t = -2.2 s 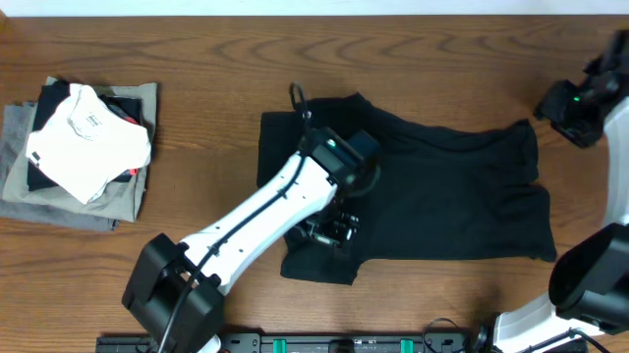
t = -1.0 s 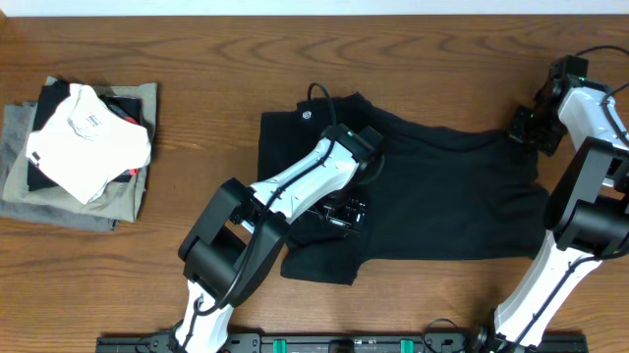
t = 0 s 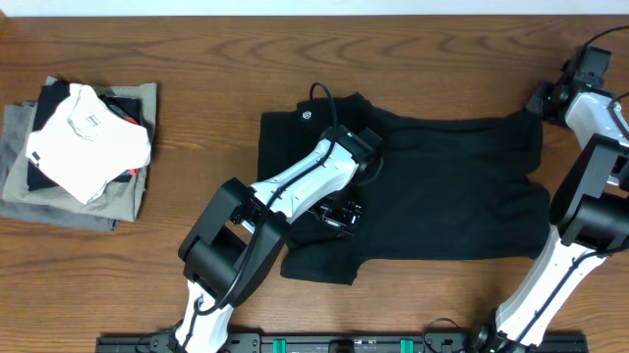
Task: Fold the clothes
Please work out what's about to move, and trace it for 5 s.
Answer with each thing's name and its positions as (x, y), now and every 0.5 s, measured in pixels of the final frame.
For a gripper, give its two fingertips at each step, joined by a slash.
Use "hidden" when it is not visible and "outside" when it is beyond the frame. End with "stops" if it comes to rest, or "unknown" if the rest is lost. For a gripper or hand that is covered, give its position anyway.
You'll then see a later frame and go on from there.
black t-shirt: (398, 185) (398, 185) (398, 185) (399, 185) (404, 183) (414, 179) (414, 179) (415, 179) (423, 180) (432, 181) (432, 181)
robot's left gripper: (302, 219)/(344, 237) (302, 219)/(343, 238) (302, 219)/(343, 238) (302, 219)/(343, 238) (301, 220)/(342, 239) (291, 217)/(333, 236) (289, 214)/(330, 232) (288, 213)/(330, 231) (289, 213)/(330, 231) (295, 206)/(335, 225) (345, 178)/(348, 179)
robot's right gripper: (544, 107)/(544, 107) (561, 114)/(561, 114) (525, 156)/(525, 156) (518, 157)/(518, 157) (531, 133)/(531, 133) (548, 124)/(552, 126) (567, 130)/(575, 134) (534, 188)/(534, 188) (555, 196)/(555, 196) (567, 196)/(567, 197) (553, 184)/(553, 184)

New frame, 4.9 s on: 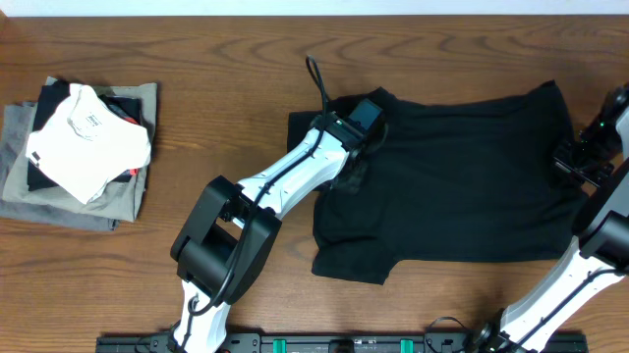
black t-shirt: (432, 181) (432, 181) (432, 181) (420, 180) (398, 175) (390, 172) (385, 169) (381, 167) stops
robot's left gripper: (333, 180)/(347, 186) (347, 172)/(347, 172) (323, 160)/(324, 160) (311, 157)/(312, 157) (276, 146)/(277, 146) (276, 146)/(276, 146) (263, 143)/(264, 143) (246, 138)/(258, 137) (236, 152)/(257, 151) (274, 199)/(275, 199) (269, 220)/(270, 220)
robot's right gripper: (556, 187)/(556, 187) (550, 181)/(550, 181) (550, 183)/(550, 183) (551, 183)/(551, 183) (551, 173)/(551, 173) (526, 165)/(526, 165) (525, 163)/(525, 163) (529, 154)/(533, 156) (540, 153)/(540, 153) (498, 196)/(498, 196) (504, 201)/(504, 201)

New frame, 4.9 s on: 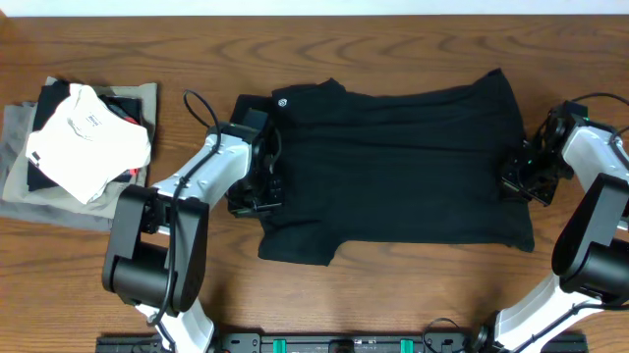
black t-shirt: (380, 167) (380, 167) (382, 169) (384, 174) (384, 174) (384, 174) (384, 174) (381, 176) (379, 178) stops
robot's left gripper: (271, 216)/(271, 216) (264, 223)/(265, 223) (254, 222)/(255, 222) (242, 234)/(243, 234) (244, 237)/(278, 232) (245, 257)/(277, 252) (258, 255)/(282, 251) (267, 261)/(269, 261) (263, 282)/(265, 281) (272, 297)/(276, 296) (250, 295)/(285, 289)
robot's right gripper: (503, 197)/(503, 197) (506, 209)/(506, 209) (518, 216)/(518, 216) (541, 214)/(541, 214) (527, 194)/(531, 197) stops

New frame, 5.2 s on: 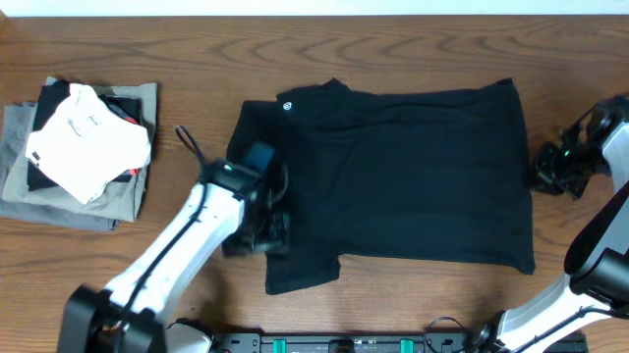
robot's left gripper: (252, 254)/(287, 251) (277, 125)/(316, 125) (274, 93)/(308, 87) (286, 109)/(310, 102) (302, 100)/(309, 99) (314, 65)/(315, 64) (302, 29)/(308, 28) (273, 46)/(313, 45) (275, 37)/(311, 38) (279, 40)/(314, 42) (281, 47)/(314, 48)
robot's right gripper: (527, 182)/(530, 185) (499, 103)/(530, 122) (476, 106)/(511, 120) (477, 110)/(511, 125) (479, 112)/(513, 127) (477, 130)/(510, 143) (475, 135)/(508, 149) (484, 117)/(517, 130) (526, 89)/(558, 105) (509, 91)/(541, 105) (513, 67)/(546, 79)

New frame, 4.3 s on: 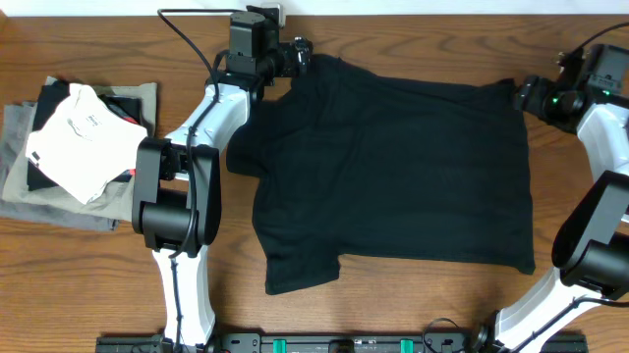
robot's left gripper: (279, 38)/(314, 41) (280, 44)/(314, 46) (287, 60)/(315, 61) (302, 60)/(311, 61) (303, 60)/(311, 61) (302, 61)/(311, 62) (303, 61)/(310, 62) (303, 64)/(308, 65) (287, 53)/(293, 54) (284, 60)/(313, 64) (293, 63)/(320, 68)
robot's right gripper: (517, 92)/(549, 108) (514, 73)/(547, 86) (502, 83)/(532, 96) (506, 75)/(531, 86) (501, 73)/(525, 85) (492, 75)/(515, 85) (506, 85)/(508, 86) (511, 93)/(511, 93) (532, 102)/(532, 102) (531, 97)/(531, 97) (530, 96)/(530, 96)

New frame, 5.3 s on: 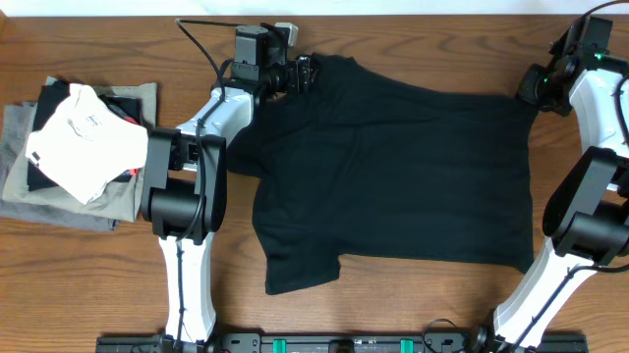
black t-shirt: (377, 174) (377, 174) (377, 179) (376, 184) (376, 192) stops
robot's left gripper: (295, 59)/(321, 64) (310, 64)/(315, 65) (309, 83)/(310, 83) (297, 89)/(298, 90) (272, 119)/(273, 119) (257, 137)/(263, 137) (249, 130)/(268, 132) (271, 99)/(295, 103) (283, 103)/(309, 108) (293, 108)/(314, 112) (310, 113)/(310, 113)
robot's right gripper: (529, 97)/(529, 97) (526, 96)/(526, 96) (524, 103)/(524, 103) (530, 112)/(530, 112) (543, 131)/(543, 131) (550, 132)/(550, 132) (538, 127)/(561, 140) (532, 119)/(557, 133) (512, 112)/(537, 125) stops

